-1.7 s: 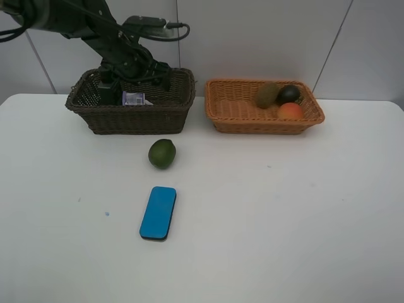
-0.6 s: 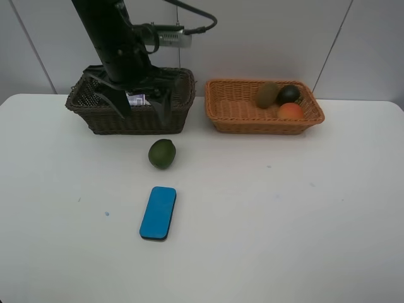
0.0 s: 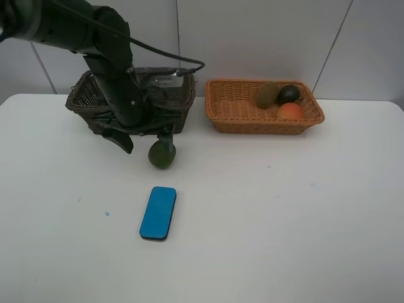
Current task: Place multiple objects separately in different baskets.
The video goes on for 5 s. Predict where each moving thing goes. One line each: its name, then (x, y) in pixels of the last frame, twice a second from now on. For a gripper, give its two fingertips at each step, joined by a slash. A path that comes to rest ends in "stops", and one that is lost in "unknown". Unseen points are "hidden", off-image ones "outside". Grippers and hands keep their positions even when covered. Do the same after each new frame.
green lime: (162, 153) (162, 153) (162, 153) (163, 154) (162, 154) (162, 146) (185, 98) (215, 69) (226, 92) (228, 103) (228, 104)
black robot gripper: (130, 153)/(169, 151) (139, 155)/(176, 157) (144, 156)/(178, 160) (148, 157)/(177, 162) (149, 158)/(175, 164) (149, 149)/(175, 156) (173, 100)/(197, 106) (205, 71)/(226, 77) (216, 94)/(236, 100) (218, 104)/(237, 110) (217, 103)/(239, 109)

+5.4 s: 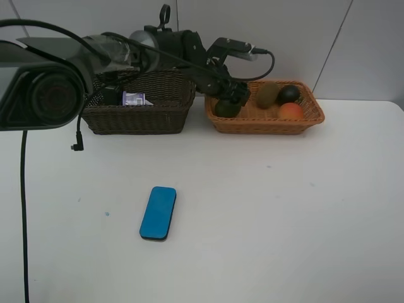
black robot gripper: (214, 98)/(244, 106) (206, 86)/(244, 97) (178, 88)/(219, 90) (164, 138)/(211, 142) (134, 197)/(186, 200) (134, 206)/(183, 209) (134, 215)/(181, 219) (134, 218)/(179, 223) stops

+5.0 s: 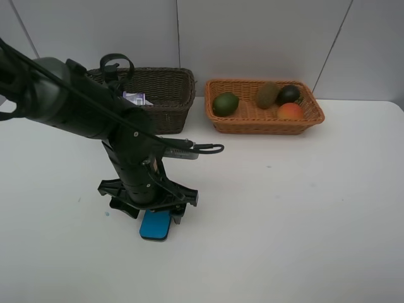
blue board eraser: (158, 213) (158, 213) (157, 211) (157, 211) (165, 177) (166, 74) (157, 38) (156, 64) (152, 82) (154, 85) (157, 103)
black robot gripper: (136, 218)/(178, 224) (134, 222)/(176, 228) (140, 224)/(168, 229) (140, 225)/(169, 230) (147, 192)/(178, 196) (149, 91)/(182, 95) (142, 54)/(169, 58) (141, 76)/(167, 80) (138, 92)/(162, 96) (137, 91)/(164, 95) (129, 93)/(166, 96)

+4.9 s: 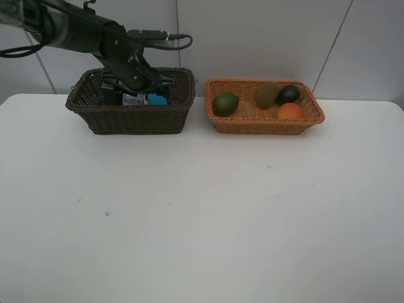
black robot gripper: (131, 95)/(167, 98) (118, 83)/(164, 88) outside outside outside outside outside outside outside outside outside

